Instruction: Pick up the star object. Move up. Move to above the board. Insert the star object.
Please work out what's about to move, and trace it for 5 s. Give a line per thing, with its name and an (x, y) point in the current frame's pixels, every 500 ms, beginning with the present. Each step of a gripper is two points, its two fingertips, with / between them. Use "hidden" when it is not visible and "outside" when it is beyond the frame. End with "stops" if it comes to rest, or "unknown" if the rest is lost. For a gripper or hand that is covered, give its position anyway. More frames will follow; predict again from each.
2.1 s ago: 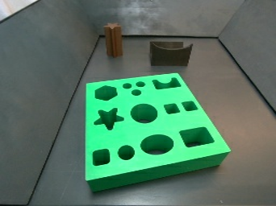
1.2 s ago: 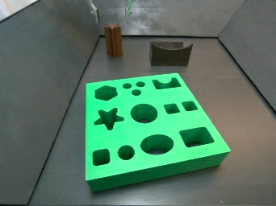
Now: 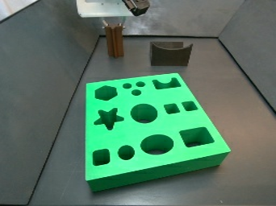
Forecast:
brown star-shaped peg: (115, 41) (113, 41) (113, 36) (110, 20) hidden hidden hidden hidden hidden hidden (123, 3)
gripper: (121, 37)/(111, 37) (120, 37)/(109, 38) (120, 31)/(109, 32) (118, 16)/(106, 17) outside outside outside outside outside outside outside

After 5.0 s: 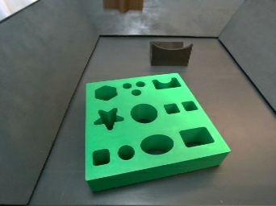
brown star-shaped peg: (123, 3) (103, 21) (99, 44) (99, 49) (101, 56) (101, 72) (101, 87) (109, 96) (103, 97) (94, 98) (93, 98)
green board with shaped holes: (147, 129) (147, 129) (147, 129) (147, 129) (147, 129) (147, 129) (147, 129) (147, 129) (146, 128) (143, 128) (141, 127)
gripper: outside (120, 9)/(93, 9) (114, 34)/(88, 37) (117, 42)/(92, 43) (119, 50)/(95, 50) (118, 65)/(95, 65) (115, 81)/(93, 81) (121, 89)/(100, 90) (116, 89)/(95, 90) (104, 90)/(82, 93) (108, 89)/(86, 93)

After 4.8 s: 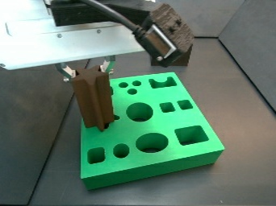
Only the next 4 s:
brown star-shaped peg: (94, 98) (92, 98) (89, 98) (85, 99) (79, 104) (73, 109) (75, 110) (78, 110) (82, 111)
green board with shaped holes: (142, 127) (138, 127) (134, 128) (130, 129) (126, 133) (123, 136) (125, 137) (128, 138) (131, 139)
gripper: (105, 89)/(84, 93) (110, 87)/(89, 92) (106, 86)/(86, 90) (93, 92)/(71, 96) (85, 98)/(63, 103) (83, 99)/(61, 105) (84, 102)/(62, 108) (92, 106)/(70, 110) (99, 107)/(78, 109)

